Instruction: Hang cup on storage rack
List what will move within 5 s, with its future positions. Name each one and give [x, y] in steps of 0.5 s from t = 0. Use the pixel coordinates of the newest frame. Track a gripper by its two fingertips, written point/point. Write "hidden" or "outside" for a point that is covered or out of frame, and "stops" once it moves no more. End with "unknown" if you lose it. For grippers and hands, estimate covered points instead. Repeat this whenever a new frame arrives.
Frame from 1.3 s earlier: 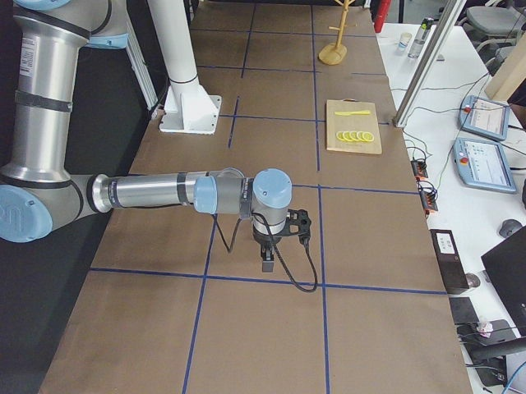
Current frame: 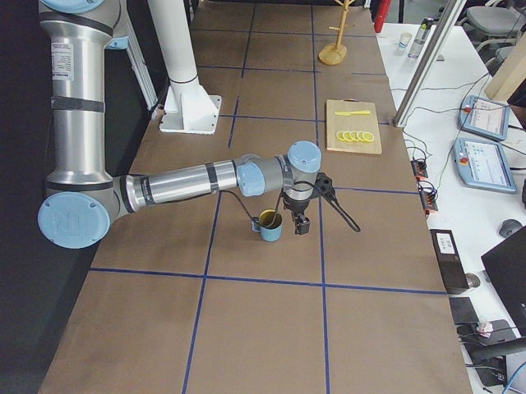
blue cup with yellow interior: [270, 226] [270, 226] [270, 226] [270, 226] [277, 213] [285, 200] [290, 178] [291, 145] [292, 118] stops
robot's right gripper: [287, 209]/[297, 232] [286, 214]/[296, 236] [278, 220]/[287, 240] [277, 227]/[282, 238] [278, 232]/[279, 233] [288, 212]/[288, 213] [303, 171]/[303, 172] [301, 135]/[301, 136] [290, 121]/[290, 122] [294, 117]/[294, 117] [293, 111]/[293, 112]

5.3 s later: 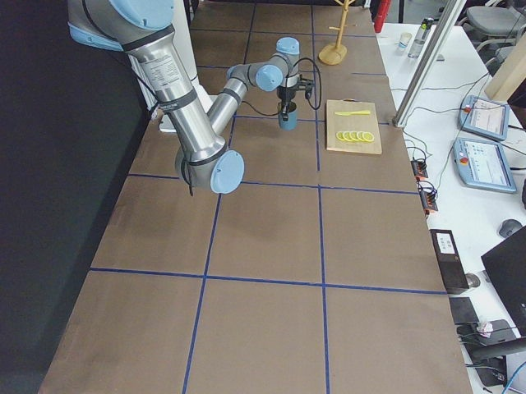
robot's left gripper: outside outside outside outside outside outside outside outside outside [319, 5]/[316, 11] [317, 33]/[308, 37]
robot's right gripper: [287, 119]/[287, 119] [286, 114]/[285, 115] [283, 112]/[283, 112] [281, 113]/[281, 113] [282, 107]/[281, 112] [288, 92]/[285, 106] [301, 86]/[299, 101] [310, 96]/[309, 112] [316, 125]/[319, 141] [314, 158]/[319, 177] [297, 201]/[304, 224]

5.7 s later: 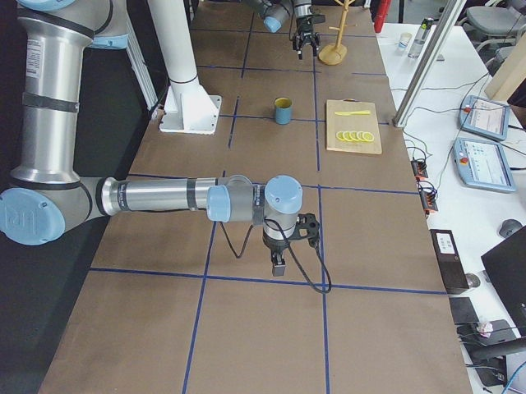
blue cup with yellow interior: [283, 111] [283, 111] [283, 111] [283, 111] [283, 111] [287, 107] [293, 102] [299, 96] [311, 78] [325, 55] [340, 32]
robot's left gripper: [313, 62]/[299, 64] [298, 84]/[283, 89] [284, 96]/[269, 100] [281, 101]/[266, 106] [284, 105]/[270, 111] [283, 109]/[273, 113] [279, 110]/[276, 111] [287, 101]/[284, 101] [309, 78]/[308, 78] [326, 47]/[328, 46] [330, 33]/[333, 30]

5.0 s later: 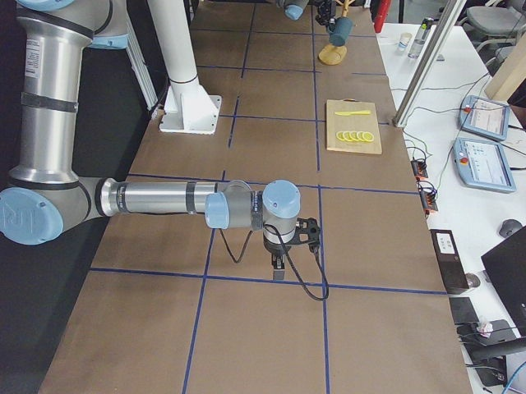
blue cup with yellow interior: [340, 31] [343, 26] [345, 20] stops
robot's left gripper: [330, 33]/[333, 30] [328, 30]/[330, 28] [336, 21]/[339, 18] [340, 14]/[343, 11] [338, 14]/[341, 11] [339, 14]/[342, 11] [339, 15]/[341, 12] [338, 16]/[341, 13] [336, 17]/[342, 11] [331, 18]/[343, 4] [324, 15]/[334, 2]
robot's right gripper: [276, 247]/[277, 275] [277, 244]/[279, 272] [279, 242]/[281, 269] [280, 238]/[283, 266] stops

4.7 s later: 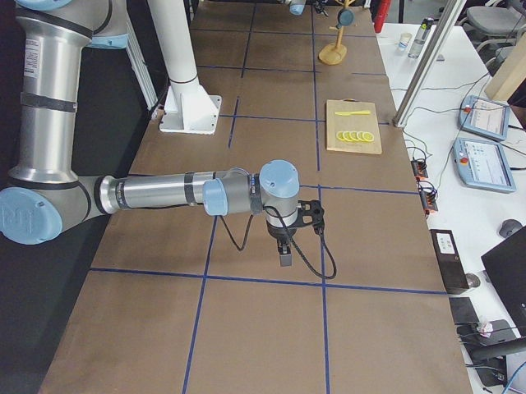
robot's left gripper: [328, 16]/[340, 3] [321, 14]/[329, 4] [321, 12]/[323, 6] [327, 10]/[324, 9] [333, 6]/[327, 9] [327, 8]/[321, 13] [325, 8]/[319, 13] outside/[319, 3] outside outside outside
robot's right gripper: [282, 235]/[285, 262] [282, 235]/[285, 262] [281, 235]/[284, 263] [281, 235]/[284, 263] [281, 236]/[284, 263] [281, 236]/[284, 263] [281, 236]/[284, 263] [281, 236]/[284, 263] [281, 236]/[284, 263] [278, 238]/[280, 266] [273, 243]/[273, 271]

